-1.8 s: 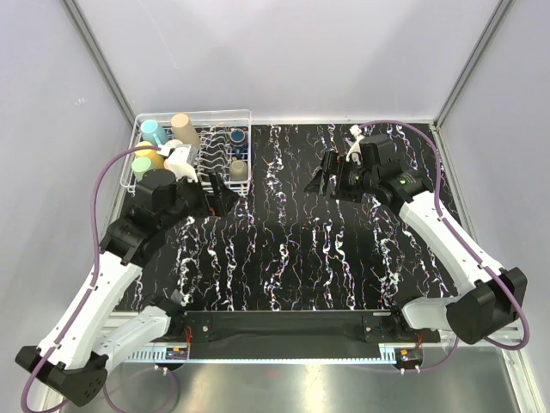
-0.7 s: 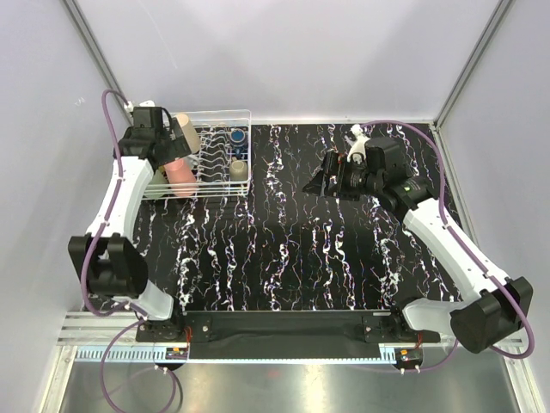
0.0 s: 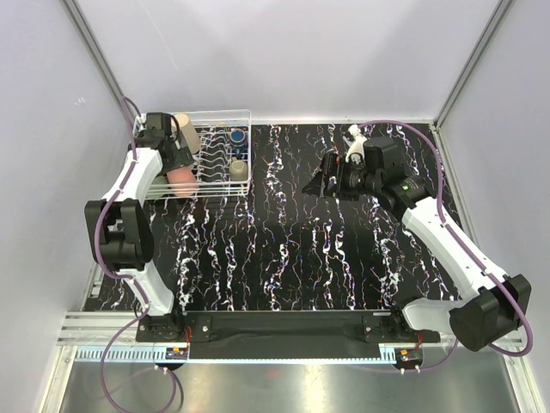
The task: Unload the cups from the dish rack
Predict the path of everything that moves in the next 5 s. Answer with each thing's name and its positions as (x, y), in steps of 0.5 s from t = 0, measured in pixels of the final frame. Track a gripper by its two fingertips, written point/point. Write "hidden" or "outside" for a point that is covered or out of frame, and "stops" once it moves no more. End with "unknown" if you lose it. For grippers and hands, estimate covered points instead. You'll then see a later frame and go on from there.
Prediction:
pink cup: (180, 177) (180, 166) (188, 152) (235, 149) (255, 149) (269, 150) (341, 147) (392, 160) (402, 173) stops
robot's left gripper: (163, 173)/(186, 164) (165, 170)/(184, 164) (170, 147)/(189, 139) (215, 147)/(223, 137) (247, 150)/(250, 140) (250, 157)/(253, 146) (240, 175)/(252, 165) (226, 190)/(245, 184) (212, 193)/(236, 188) (204, 194)/(230, 188) (180, 169)/(209, 161)
robot's right gripper: (304, 190)/(326, 192) (304, 188)/(326, 190) (297, 174)/(319, 178) (282, 154)/(292, 159) (280, 142)/(282, 145) (282, 145)/(282, 145) (343, 137)/(343, 137) (398, 152)/(398, 152) (393, 167)/(393, 167) (390, 155)/(399, 156) (336, 151)/(366, 151)

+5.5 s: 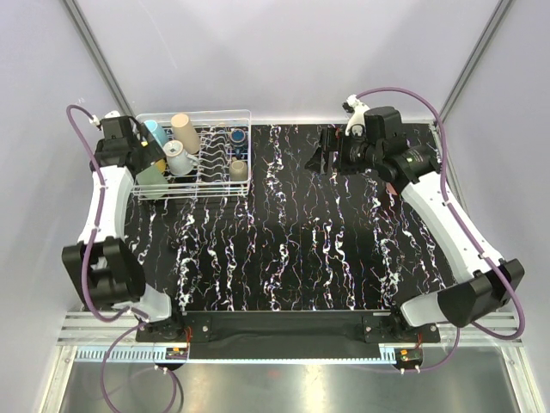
pink cup: (402, 174) hidden hidden hidden (402, 174) (402, 174) (402, 174) (402, 174) (402, 174) (410, 175) (414, 174)
light green cup: (150, 179) (150, 179) (149, 179) (148, 167) (187, 149) (240, 150) (259, 158) (276, 153) (354, 135) (399, 153) (413, 141)
robot's left gripper: (131, 171)/(157, 155) (130, 177)/(154, 162) (136, 178)/(152, 168) (130, 169)/(148, 160) (157, 145)/(172, 134) (238, 159)/(244, 150) (247, 167)/(250, 156) (246, 175)/(252, 160) (237, 185)/(251, 174) (226, 190)/(245, 183) (225, 190)/(244, 184)
robot's right gripper: (307, 166)/(332, 165) (303, 170)/(327, 168) (301, 172)/(325, 170) (298, 173)/(320, 171) (285, 166)/(299, 168) (279, 159)/(284, 163) (280, 158)/(280, 158) (288, 152)/(288, 152) (350, 129)/(350, 129) (389, 145)/(389, 145) (406, 133)/(406, 133)

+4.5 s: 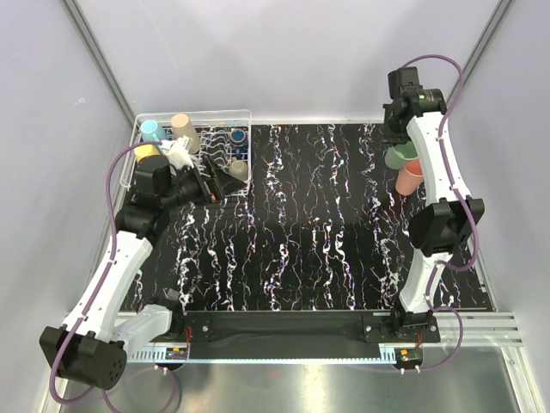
light green cup: (402, 154) (414, 140) (427, 155) (418, 162) (412, 167) (410, 166) (410, 166) hidden hidden hidden hidden
robot's left gripper: (226, 190)/(245, 183) (225, 190)/(244, 185) (224, 192)/(244, 186) (223, 192)/(244, 186) (221, 193)/(242, 187) (199, 178)/(225, 171) (167, 157)/(194, 144) (165, 160)/(189, 146) (162, 161)/(186, 148) (163, 156)/(186, 144) (166, 154)/(183, 146)
robot's right gripper: (394, 145)/(394, 145) (408, 130)/(408, 130) (420, 145)/(420, 145) (404, 163)/(404, 163) (397, 156)/(408, 158) (392, 135)/(420, 142) (335, 152)/(364, 153) (329, 148)/(356, 149) (327, 147)/(353, 148) stops

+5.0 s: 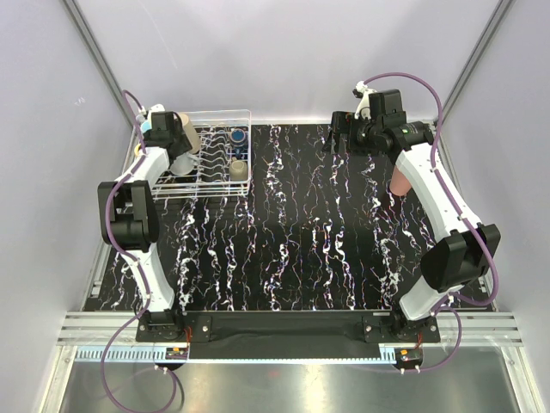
pale grey footed mug: (179, 158) (178, 164) (176, 160) (186, 146) (208, 144) (225, 135) (239, 135) (249, 141) (262, 155) (297, 159) (323, 166)
robot's left gripper: (166, 154)/(183, 146) (165, 157)/(182, 150) (160, 152)/(178, 145) (167, 139)/(185, 130) (190, 138)/(203, 126) (204, 129)/(214, 118) (223, 132)/(231, 123) (230, 142)/(237, 133) (212, 152)/(231, 142) (197, 170)/(221, 162) (190, 181)/(216, 174)
robot's right gripper: (324, 150)/(351, 150) (323, 153)/(349, 154) (308, 153)/(331, 155) (273, 144)/(288, 145) (256, 127)/(263, 137) (252, 120)/(254, 135) (247, 125)/(247, 132) (252, 133)/(252, 133) (265, 146)/(265, 146) (297, 147)/(297, 147) (319, 164)/(319, 164)

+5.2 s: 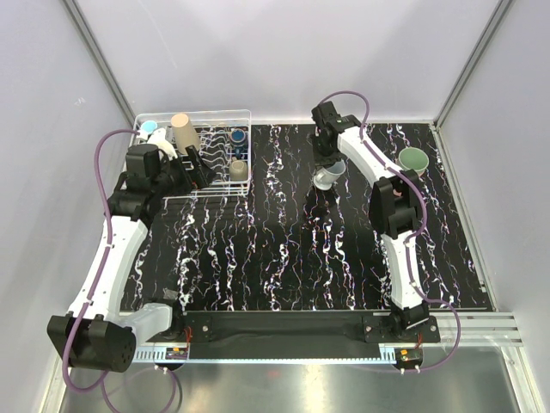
robot's left gripper: (188, 181)/(215, 173) (185, 180)/(212, 173) (180, 179)/(208, 171) (164, 168)/(194, 158) (139, 161)/(166, 147) (136, 162)/(161, 149) (133, 165)/(156, 151) (132, 161)/(155, 149) (137, 161)/(155, 152) (137, 168)/(155, 158) (140, 170)/(158, 160)
robot's right gripper: (321, 169)/(321, 169) (318, 167)/(322, 166) (316, 154)/(325, 153) (313, 158)/(340, 159) (310, 164)/(335, 165) (307, 163)/(332, 162) (305, 160)/(329, 160) (304, 161)/(328, 161) (304, 160)/(328, 160) (305, 164)/(329, 165) (297, 165)/(319, 167)

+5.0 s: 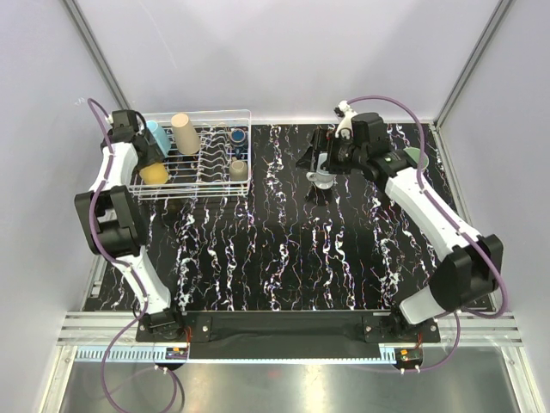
yellow mug: (152, 169) (162, 157) (191, 143) (205, 130) (221, 132) (231, 139) (241, 154) (262, 193) (263, 228) (257, 238) (253, 240)
robot's left gripper: (139, 170)/(158, 161) (148, 156)/(167, 146) (176, 146)/(190, 132) (193, 137)/(200, 122) (214, 140)/(218, 124) (221, 145)/(223, 128) (209, 155)/(221, 138) (180, 167)/(202, 152) (151, 184)/(175, 164) (145, 184)/(169, 164) (144, 182)/(169, 163)
robot's right gripper: (298, 165)/(320, 166) (275, 156)/(297, 157) (254, 137)/(270, 141) (243, 136)/(253, 141) (231, 135)/(238, 137) (232, 142)/(232, 142) (243, 158)/(243, 158) (264, 192)/(264, 192) (252, 233)/(253, 233) (247, 244)/(250, 242) (233, 232)/(241, 228)

